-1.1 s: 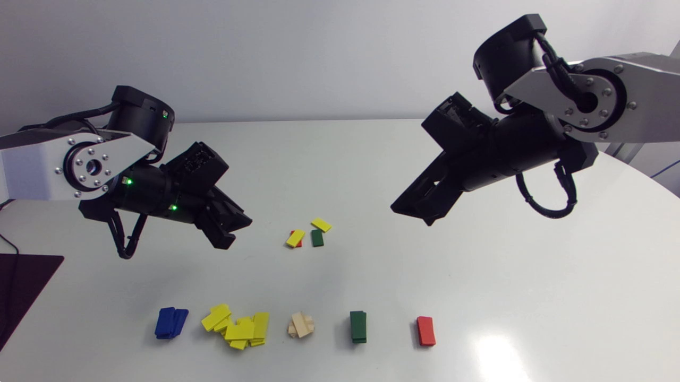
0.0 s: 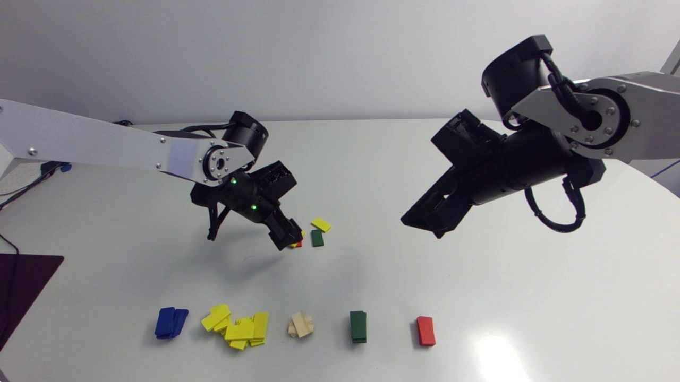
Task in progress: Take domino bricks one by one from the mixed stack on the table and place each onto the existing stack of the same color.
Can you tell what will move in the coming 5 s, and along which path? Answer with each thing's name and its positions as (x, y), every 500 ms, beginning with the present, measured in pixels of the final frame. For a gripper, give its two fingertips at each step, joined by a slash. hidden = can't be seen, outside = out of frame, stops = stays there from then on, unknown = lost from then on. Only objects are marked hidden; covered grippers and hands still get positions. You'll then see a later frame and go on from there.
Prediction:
yellow domino brick: (295, 239) (295, 239) hidden hidden (297, 239) (293, 234) (285, 225) (229, 274) (215, 298) (214, 307) (214, 313)
robot's left gripper: (280, 218)/(300, 245) (280, 233)/(302, 257) (284, 230)/(303, 250) (288, 234)/(303, 249) (291, 237)/(301, 247) (293, 239)/(298, 244) (280, 227)/(285, 232) (219, 276)/(224, 283) (211, 304)/(216, 312) (207, 308)/(212, 316) (212, 322)/(217, 330)
robot's right gripper: (401, 227)/(429, 197) (402, 230)/(431, 200) (403, 229)/(432, 199) (405, 233)/(433, 202) (406, 234)/(434, 203) (407, 234)/(435, 203) (409, 234)/(438, 203) (407, 238)/(436, 205) (409, 245)/(438, 210) stops

